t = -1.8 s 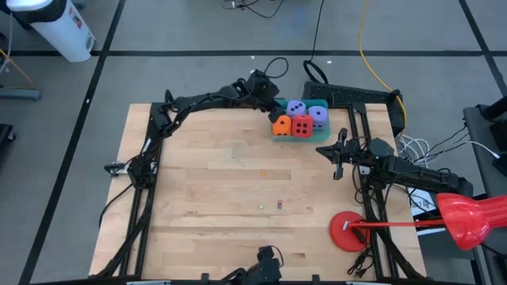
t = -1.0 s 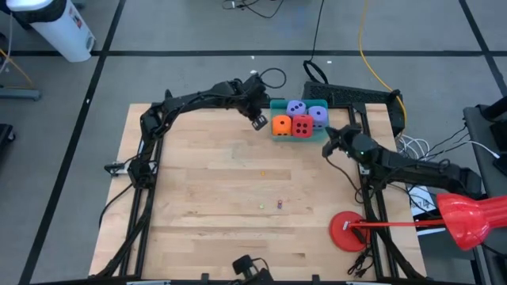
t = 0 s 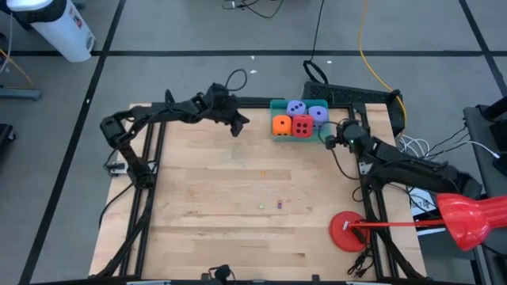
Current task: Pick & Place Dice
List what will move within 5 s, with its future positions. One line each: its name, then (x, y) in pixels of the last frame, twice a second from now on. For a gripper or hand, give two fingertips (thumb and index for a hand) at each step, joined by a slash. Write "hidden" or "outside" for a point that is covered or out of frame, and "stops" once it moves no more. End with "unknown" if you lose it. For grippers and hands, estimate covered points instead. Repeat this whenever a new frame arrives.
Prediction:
teal plastic bin: (300, 120) (295, 120) (289, 120) (284, 120) (276, 120) (270, 121) stops
large orange die: (281, 125) (276, 125) (270, 125) (264, 125) (256, 125) (251, 125) stops
large red die: (302, 126) (296, 126) (291, 126) (285, 126) (276, 126) (270, 127) stops
large purple die: (295, 110) (290, 110) (285, 110) (280, 110) (272, 110) (268, 111) stops
large purple die: (318, 118) (313, 118) (307, 118) (302, 118) (294, 119) (288, 120) stops
robot's left gripper: (249, 121)/(249, 121) (250, 125)/(250, 126) (244, 126)/(244, 126) (243, 126)/(243, 127) (241, 128)/(241, 128) (242, 127)/(242, 127) (220, 129)/(221, 129) (207, 136)/(207, 136) (208, 136)/(208, 136) (211, 145)/(211, 146) (211, 143)/(211, 143)
robot's right gripper: (336, 127)/(336, 127) (331, 126)/(331, 126) (320, 125)/(320, 125) (310, 125)/(310, 125) (301, 124)/(301, 124) (299, 126)/(299, 126) (305, 123)/(305, 123) (304, 144)/(304, 144) (300, 170)/(300, 170) (299, 180)/(299, 179) (285, 182)/(286, 175)

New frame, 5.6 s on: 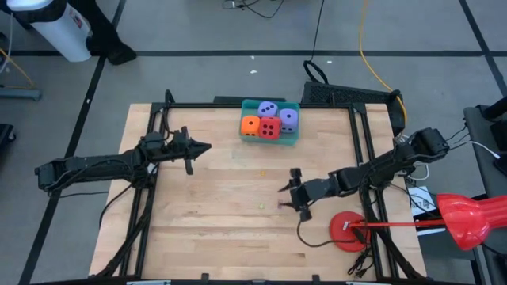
tiny red die: (280, 202) (280, 202) (278, 202) (266, 201) (246, 199) stops
tiny purple die: (280, 206) (280, 206) (280, 206) (280, 206) (280, 206) (280, 206) (280, 206) (279, 206) (282, 196) (286, 180) (310, 156)
robot's right gripper: (280, 202)/(278, 191) (282, 205)/(279, 196) (281, 200)/(279, 192) (280, 204)/(278, 196) (279, 208)/(277, 200) (278, 210)/(277, 201) (278, 209)/(277, 201) (277, 207)/(277, 203) (275, 204)/(274, 201) (286, 181)/(286, 177) (311, 158)/(311, 154)

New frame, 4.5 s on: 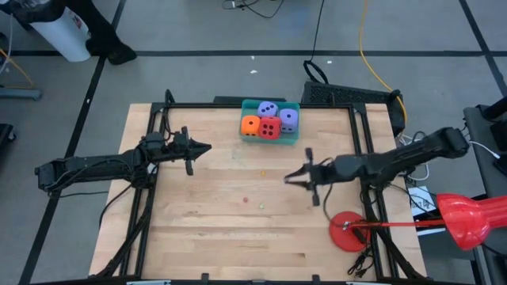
tiny purple die: (286, 180) (310, 156) (322, 150) (322, 151) (304, 139) (284, 129) hidden hidden hidden hidden hidden
robot's left gripper: (212, 146)/(212, 147) (212, 146)/(212, 147) (212, 146)/(212, 147) (212, 146)/(212, 147) (211, 145)/(212, 146) (211, 145)/(212, 146) (211, 144)/(212, 146) (211, 144)/(212, 146) (215, 142)/(215, 143) (253, 143)/(253, 143) (278, 134)/(278, 134)
robot's right gripper: (286, 181)/(286, 177) (311, 158)/(311, 154) (323, 152)/(323, 149) (322, 152)/(322, 149) (304, 139)/(305, 136) (290, 133)/(291, 130) (290, 133)/(293, 128) (286, 137)/(292, 127) (284, 138)/(287, 127) (281, 138)/(284, 125) (278, 140)/(281, 127)

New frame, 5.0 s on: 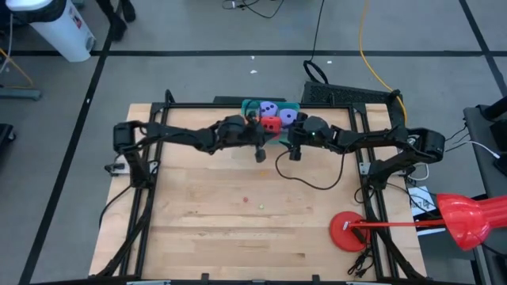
hand on the left: outside outside (79, 19)/(85, 21) (61, 59)/(64, 63) (38, 109)/(38, 116) (16, 159)/(12, 169) outside outside outside outside outside
robot's left gripper: (278, 134)/(278, 134) (285, 130)/(285, 130) (281, 125)/(282, 125) (274, 122)/(274, 122) (228, 136)/(228, 136) (217, 153)/(217, 153) (217, 154)/(217, 154) (215, 153)/(215, 153) (215, 153)/(215, 153) (224, 161)/(224, 161) (244, 192)/(244, 202)
robot's right gripper: (278, 140)/(281, 127) (277, 139)/(281, 126) (279, 137)/(282, 124) (288, 135)/(292, 124) (307, 137)/(307, 136) (311, 142)/(311, 142) (312, 148)/(312, 148) stops

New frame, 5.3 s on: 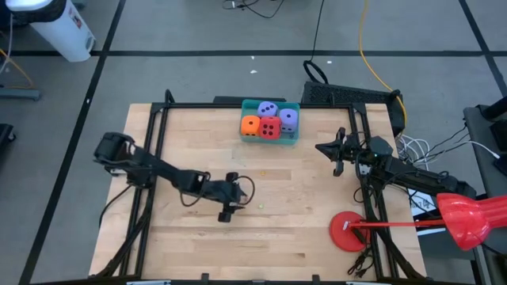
tiny red die: (246, 199) (246, 199) (246, 199) (246, 199) (246, 199) (245, 197) (237, 183) (216, 166) (200, 151) (206, 138) hidden
robot's left gripper: (247, 196)/(245, 208) (247, 192)/(245, 203) (246, 194)/(244, 205) (243, 197)/(240, 208) (242, 199)/(240, 208) (243, 202)/(242, 205) (241, 176)/(240, 180) (207, 152)/(207, 156) (201, 150)/(201, 153) (213, 130)/(215, 133) (246, 106)/(248, 109)

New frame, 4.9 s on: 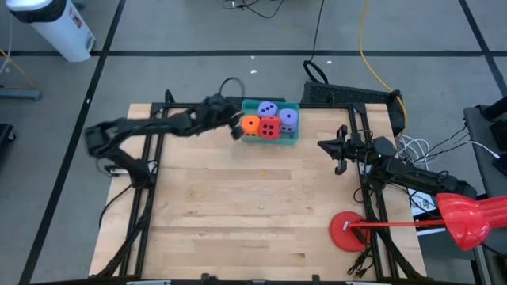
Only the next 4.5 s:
robot's left gripper: (242, 109)/(244, 112) (255, 111)/(257, 114) (249, 106)/(259, 119) (238, 98)/(242, 106) (196, 134)/(196, 134) (196, 156)/(196, 156) (200, 164)/(200, 164) (199, 153)/(199, 153) stops
robot's right gripper: (318, 143)/(318, 143) (318, 143)/(318, 143) (318, 143)/(318, 143) (318, 143)/(318, 143) (318, 143)/(318, 143) (316, 144)/(316, 144) (315, 145)/(315, 145) (312, 149)/(312, 149) (300, 157)/(300, 156) (279, 190)/(279, 180)

